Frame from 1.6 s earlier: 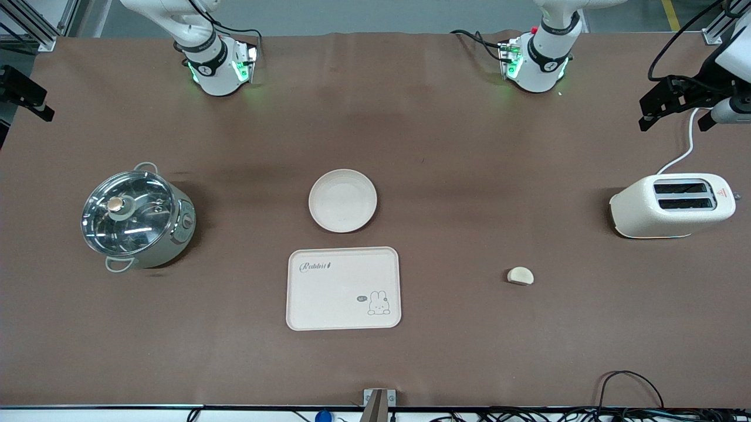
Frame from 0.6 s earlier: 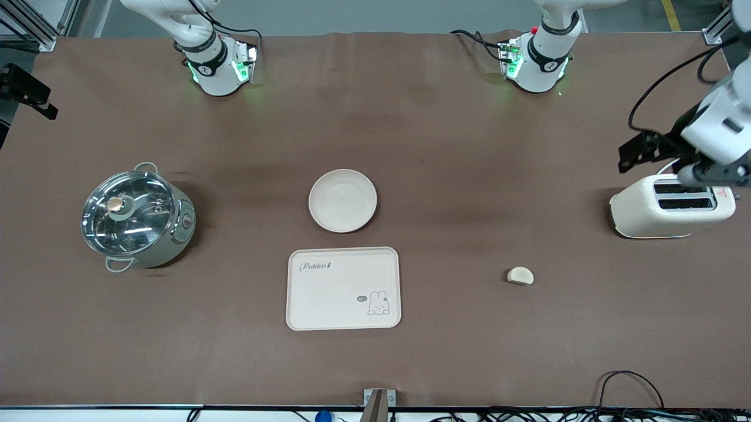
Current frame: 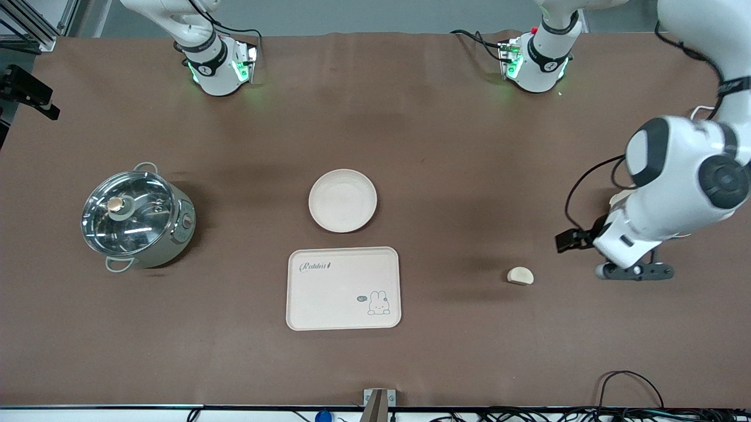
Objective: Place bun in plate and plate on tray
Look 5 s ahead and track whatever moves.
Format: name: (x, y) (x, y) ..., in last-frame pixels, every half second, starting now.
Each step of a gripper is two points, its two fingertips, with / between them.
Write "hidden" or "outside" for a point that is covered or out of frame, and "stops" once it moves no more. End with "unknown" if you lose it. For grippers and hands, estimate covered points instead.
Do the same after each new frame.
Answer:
small white bun: (520, 275) (520, 275) (520, 275) (518, 275) (513, 272) hidden hidden (345, 198) stops
robot's left gripper: (560, 250)/(598, 250) (515, 275)/(545, 262) (518, 285)/(539, 267) (518, 285)/(529, 274) (511, 278)/(513, 275) (442, 248)/(444, 247) (379, 208)/(381, 207) (338, 202)/(346, 197) (331, 218)/(356, 202) (388, 237)/(417, 217) (483, 251)/(517, 230)
robot's right gripper: (3, 115)/(57, 116) (16, 117)/(66, 118) (30, 116)/(78, 117) (54, 125)/(99, 125) (86, 142)/(126, 140) (114, 155)/(150, 153) (153, 164)/(185, 162) (189, 179)/(220, 178) (215, 188)/(244, 189) (262, 191)/(290, 190) (288, 190)/(315, 189)

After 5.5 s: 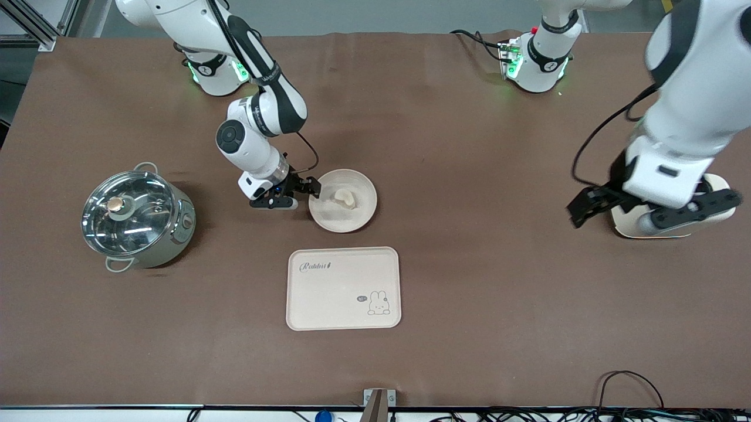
small white bun: (345, 198) (345, 198) (347, 199) (350, 200) (355, 198) (361, 214) (358, 258) (345, 276) stops
round cream plate: (343, 200) (343, 200) (345, 201) (348, 202) (352, 201) (357, 217) (355, 261) (343, 278) stops
robot's left gripper: (579, 222)/(624, 209) (647, 172)/(704, 168) (660, 140)/(717, 140) (647, 136)/(703, 137) stops
robot's right gripper: (293, 196)/(317, 196) (304, 197)/(323, 196) (311, 199)/(319, 199) (316, 201)/(318, 201) (320, 196)/(322, 196) (327, 208)/(328, 208) (323, 253)/(324, 253) (311, 273)/(312, 273) (309, 277)/(312, 277) (299, 275)/(318, 278) (282, 269)/(305, 271)

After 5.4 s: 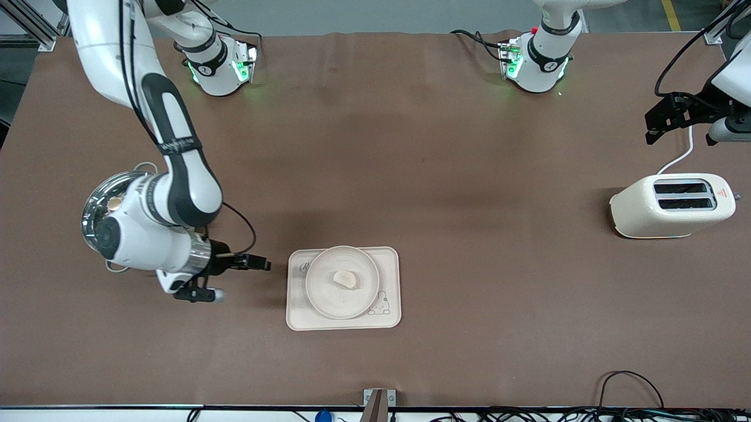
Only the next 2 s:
robot's right gripper: (239, 266)/(266, 267) (170, 249)/(202, 248) (69, 192)/(108, 193) (20, 148)/(67, 150) (2, 135)/(54, 137)

